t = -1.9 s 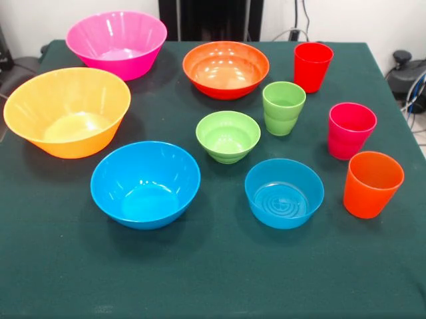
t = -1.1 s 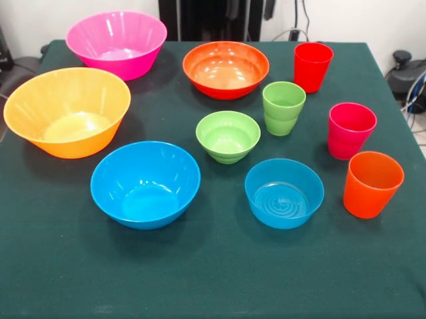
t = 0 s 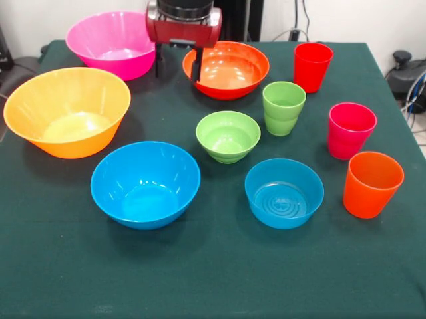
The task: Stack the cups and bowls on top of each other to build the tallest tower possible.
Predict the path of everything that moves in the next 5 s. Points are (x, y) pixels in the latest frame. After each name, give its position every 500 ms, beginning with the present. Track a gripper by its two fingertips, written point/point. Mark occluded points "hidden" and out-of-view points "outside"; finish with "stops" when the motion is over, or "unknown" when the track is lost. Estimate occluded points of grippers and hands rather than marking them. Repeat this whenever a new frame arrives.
gripper: (194, 81)/(168, 78) (189, 101)/(163, 99) (193, 113)/(166, 113) (198, 122)/(169, 122) (209, 132)/(180, 133) (207, 143)/(180, 144) (194, 152)/(167, 153) (187, 156)/(160, 158) (190, 157)/(163, 159) (193, 158)/(166, 159) (198, 159)/(171, 161)

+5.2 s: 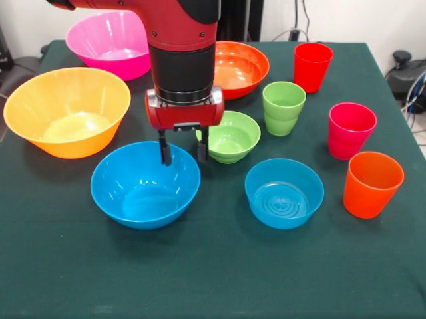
large glossy blue bowl: (145, 185) (148, 184) (160, 176) (168, 175) (170, 175) (158, 182) (141, 191) (134, 193) (140, 184) (163, 160) (192, 136)
gripper: (202, 161)/(175, 163) (212, 173)/(187, 176) (218, 183)/(193, 185) (218, 189)/(193, 192) (218, 189)/(194, 192) (213, 187)/(200, 189) (190, 190)/(190, 190) (189, 189)/(189, 189) (193, 179)/(193, 179) (215, 151)/(215, 151) (245, 125)/(245, 125)

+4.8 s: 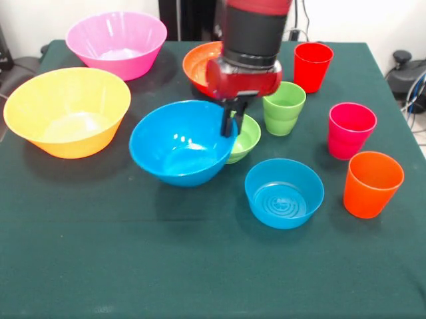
large glossy blue bowl: (184, 143) (205, 126) (209, 116) (206, 114) (210, 115) (222, 112) (227, 110) (226, 110) (226, 110) (225, 113) (225, 116)
gripper: (235, 134)/(235, 134) (255, 117)/(255, 117) (256, 107)/(256, 107) (251, 109)/(251, 109) (252, 109)/(252, 109) (264, 105)/(264, 105) (270, 104)/(270, 104) (268, 104)/(268, 104) (267, 104)/(267, 104) (268, 107)/(268, 107) (265, 111)/(265, 111)

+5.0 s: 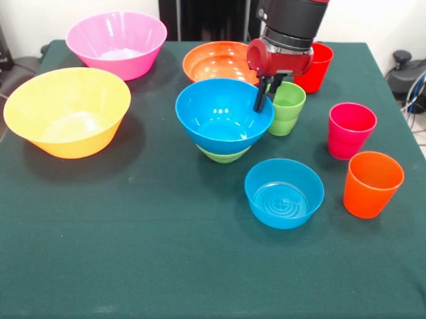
large glossy blue bowl: (225, 116) (225, 116) (227, 114) (238, 103) (244, 98) (240, 97) (229, 97) (228, 104) (231, 112) (231, 116) (229, 117)
gripper: (265, 111)/(265, 111) (265, 111)/(265, 111) (269, 109)/(269, 109) (284, 95)/(284, 95) (288, 89)/(288, 89) (280, 89)/(280, 89) (267, 91)/(267, 91) (263, 97)/(263, 97) (268, 108)/(268, 108) (269, 112)/(269, 112) (266, 113)/(266, 113)

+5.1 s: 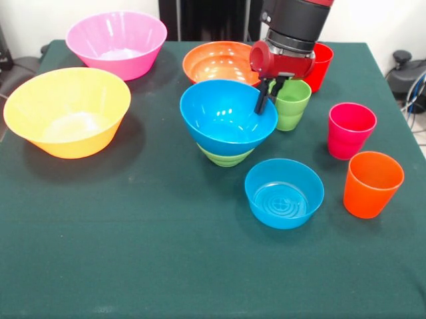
green cup: (289, 104) (289, 104) (289, 104) (289, 104) (289, 104) (289, 104) (289, 104) (289, 104) (289, 104) (288, 103) (284, 95)
gripper: (266, 113)/(266, 113) (272, 114)/(261, 114) (278, 115)/(260, 115) (281, 115)/(262, 115) (282, 106)/(263, 106) (290, 96)/(270, 95) (302, 91)/(280, 91) (303, 80)/(283, 82) (307, 79)/(287, 82) (309, 84)/(289, 88) (307, 87)/(288, 90)

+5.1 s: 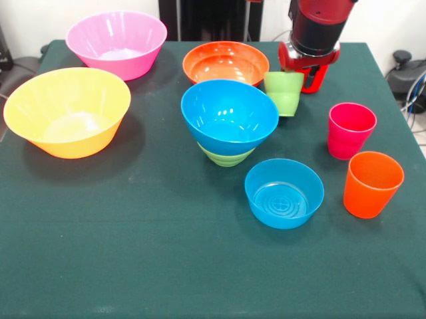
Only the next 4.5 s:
green cup: (284, 94) (284, 94) (282, 93) (278, 93) (281, 93) (285, 85) (281, 72) (276, 60) (262, 56) (240, 66)
gripper: (307, 87)/(288, 91) (307, 87)/(288, 91) (300, 89)/(296, 90) (299, 89)/(297, 90) (300, 84)/(300, 84) (301, 73)/(301, 73) (301, 63)/(301, 63) (295, 50)/(295, 50) (282, 45)/(282, 45) (255, 58)/(255, 58)

